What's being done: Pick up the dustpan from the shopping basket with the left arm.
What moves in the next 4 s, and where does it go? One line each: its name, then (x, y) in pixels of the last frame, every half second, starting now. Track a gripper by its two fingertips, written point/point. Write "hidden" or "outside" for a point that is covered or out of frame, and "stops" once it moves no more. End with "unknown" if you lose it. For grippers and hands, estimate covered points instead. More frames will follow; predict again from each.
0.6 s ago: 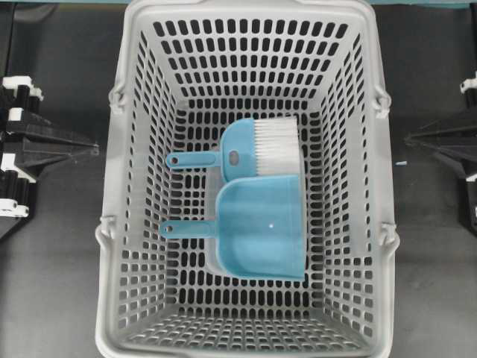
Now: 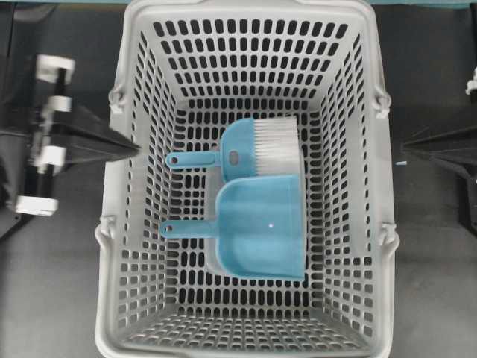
blue plastic dustpan: (247, 227) (247, 227) (247, 227) (247, 227) (247, 227) (242, 223) (259, 169) (258, 155) (252, 154)
robot's left gripper: (146, 150)/(145, 156) (183, 160)/(182, 166) (202, 154)/(198, 193) (203, 188)/(196, 244) (199, 198)/(194, 248) (201, 211)/(199, 232) (213, 161)/(213, 184) (202, 148)/(201, 174) (201, 152)/(200, 177)
robot's right gripper: (417, 159)/(416, 148) (418, 191)/(413, 124) (417, 190)/(413, 124) (416, 190)/(411, 127) (416, 191)/(412, 128) (415, 193)/(411, 131) (414, 193)/(410, 132) (417, 193)/(412, 131) (418, 193)/(414, 131)

